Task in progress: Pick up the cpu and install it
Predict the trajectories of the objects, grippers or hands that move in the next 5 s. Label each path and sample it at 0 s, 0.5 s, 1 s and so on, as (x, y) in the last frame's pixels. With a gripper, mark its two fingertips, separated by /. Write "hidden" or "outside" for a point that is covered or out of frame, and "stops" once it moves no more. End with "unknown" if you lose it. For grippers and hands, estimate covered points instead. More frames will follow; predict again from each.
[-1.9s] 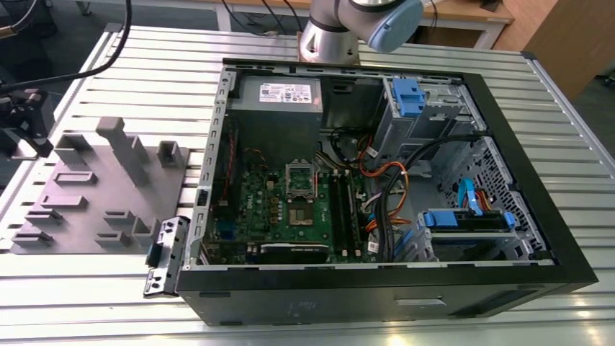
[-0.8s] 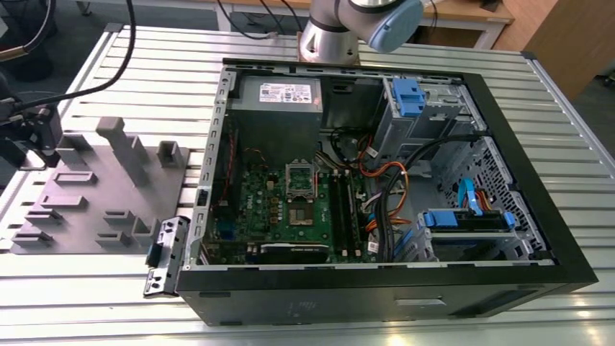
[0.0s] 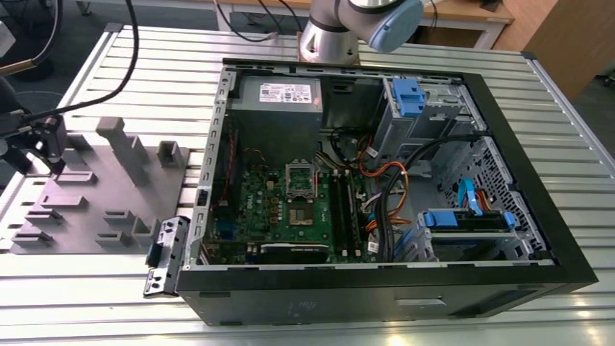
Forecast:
square silver CPU chip: (39, 168) (43, 172) (47, 176) (50, 180) (53, 183) (56, 184) (58, 186) (60, 187) stops
gripper: (63, 179)/(35, 180) (66, 183)/(39, 183) (69, 186)/(42, 187) (73, 190)/(46, 191) (76, 193)/(49, 194) (79, 196)/(53, 197) (81, 197)/(55, 197) (84, 195)/(59, 196) stops

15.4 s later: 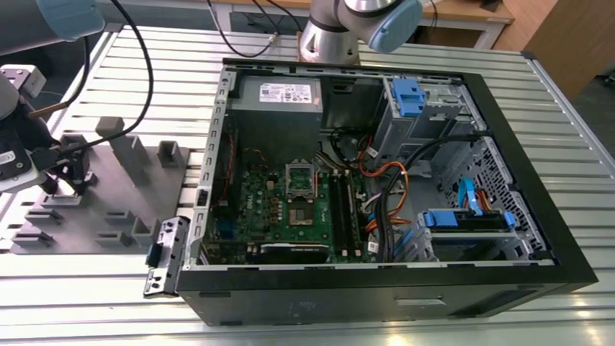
square silver CPU chip: (64, 189) (64, 189) (63, 189) (60, 187) (56, 183) (51, 178) (44, 170) (37, 162) (30, 155) (22, 146) (14, 137)
gripper: (85, 198)/(61, 199) (85, 198)/(61, 199) (85, 197)/(60, 198) (83, 195)/(58, 196) (80, 192)/(54, 193) (75, 187)/(49, 188) (68, 180)/(41, 181) (60, 172)/(32, 173) (54, 166)/(25, 167) (47, 158)/(17, 159) (38, 149)/(7, 149)

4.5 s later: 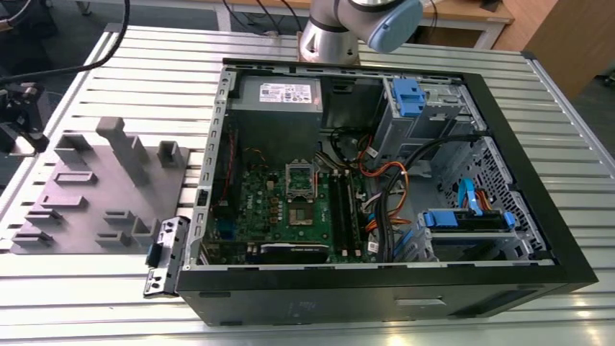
square silver CPU chip: (22, 146) (14, 137) (7, 129) (1, 120) hidden hidden hidden hidden (1, 103) (14, 103) (27, 102)
gripper: (47, 158)/(17, 159) (38, 149)/(7, 149) (28, 139)/outside (19, 129)/outside (10, 119)/outside (4, 113)/outside (4, 113)/outside (6, 113)/outside (19, 113)/outside (33, 113)/outside (49, 113)/(14, 114)

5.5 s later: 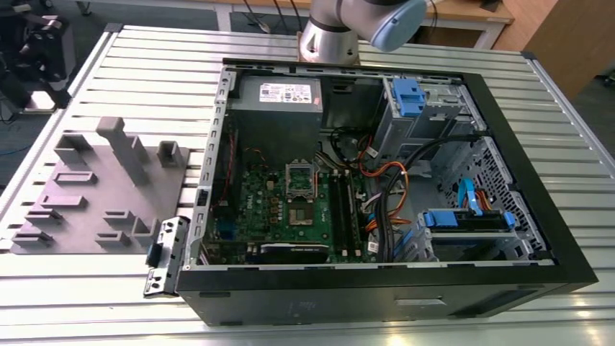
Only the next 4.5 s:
square silver CPU chip: (40, 102) (58, 103) (75, 103) (92, 104) (109, 105) (122, 105) (134, 106) (145, 106) (154, 107) (161, 107)
gripper: (64, 113)/(30, 114) (81, 114)/(47, 114) (99, 114)/(65, 115) (116, 115)/(82, 115) (131, 115)/(98, 115) (144, 115)/(111, 115) (155, 115)/(122, 116) (166, 115)/(133, 116) (175, 116)/(142, 116) (182, 116)/(149, 116)

